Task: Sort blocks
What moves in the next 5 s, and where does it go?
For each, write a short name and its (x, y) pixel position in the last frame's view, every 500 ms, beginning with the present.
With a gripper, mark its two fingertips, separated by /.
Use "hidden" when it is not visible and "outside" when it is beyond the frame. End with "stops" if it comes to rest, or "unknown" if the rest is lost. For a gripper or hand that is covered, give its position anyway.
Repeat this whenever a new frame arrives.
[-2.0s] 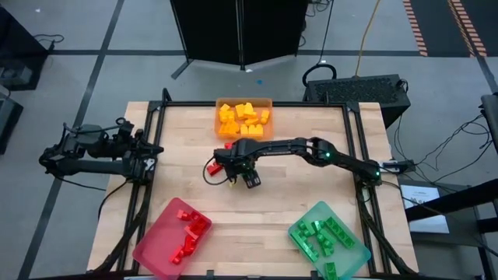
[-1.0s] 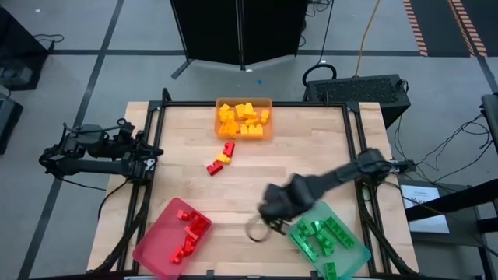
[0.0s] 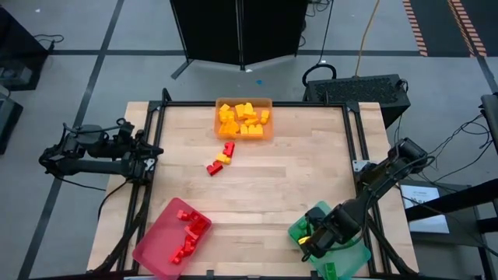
yellow block: (223, 159) (223, 159) hidden (223, 159) hidden hidden hidden hidden (233, 127) hidden hidden
red block: (229, 149) (229, 149) hidden hidden hidden hidden (245, 148) stops
robot's right gripper: (310, 246)/(325, 238) (256, 194)/(269, 184) (217, 157)/(226, 144) (217, 158)/(224, 145) (226, 163)/(232, 151) (231, 166)/(232, 162) (225, 147)/(227, 143) (241, 114)/(244, 112) (242, 116)/(253, 109) (235, 154)/(240, 142) (244, 152)/(250, 142)

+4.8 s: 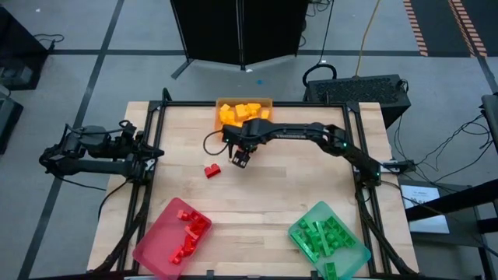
red block: (245, 148) (244, 148) hidden hidden hidden (188, 226) (171, 232) (163, 234) stops
robot's right gripper: (243, 156)/(248, 145) (243, 154)/(249, 145) (243, 155)/(244, 154) (232, 171)/(232, 171) (197, 206)/(197, 206) (191, 234)/(191, 234) (189, 240)/(188, 235) (206, 187)/(205, 178) (205, 174)/(203, 158) (209, 178)/(206, 163) (213, 175)/(212, 168)

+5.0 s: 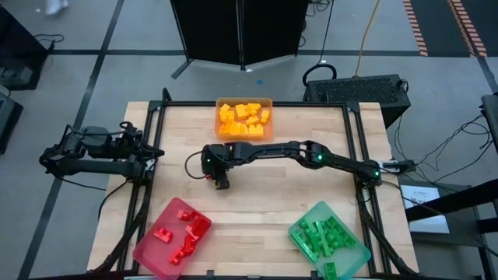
red block: (212, 171) (191, 184) (184, 212) (176, 224) (176, 228) stops
robot's left gripper: (164, 154)/(164, 154) (164, 154)/(164, 154) (164, 154)/(164, 154) (164, 153)/(164, 154) (165, 151)/(165, 151) (141, 134)/(141, 134) (91, 104)/(91, 104) (114, 111)/(114, 111) (149, 123)/(149, 123) (185, 149)/(185, 149) (194, 157)/(194, 157)
robot's right gripper: (213, 175)/(212, 168) (197, 170)/(198, 162) (182, 223)/(179, 215) (181, 230)/(177, 214) (170, 206)/(171, 187) (251, 160)/(246, 135) (399, 136)/(382, 109) (402, 162)/(387, 137) (379, 180)/(365, 158) (348, 193)/(335, 173) (333, 199)/(322, 180)

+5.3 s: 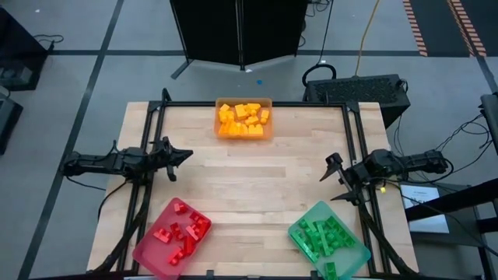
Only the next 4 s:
robot's left gripper: (194, 153)/(194, 153) (194, 173)/(194, 173) stops
robot's right gripper: (330, 200)/(319, 182) (325, 202)/(315, 185) (324, 202)/(314, 184) (314, 188)/(310, 170) stops

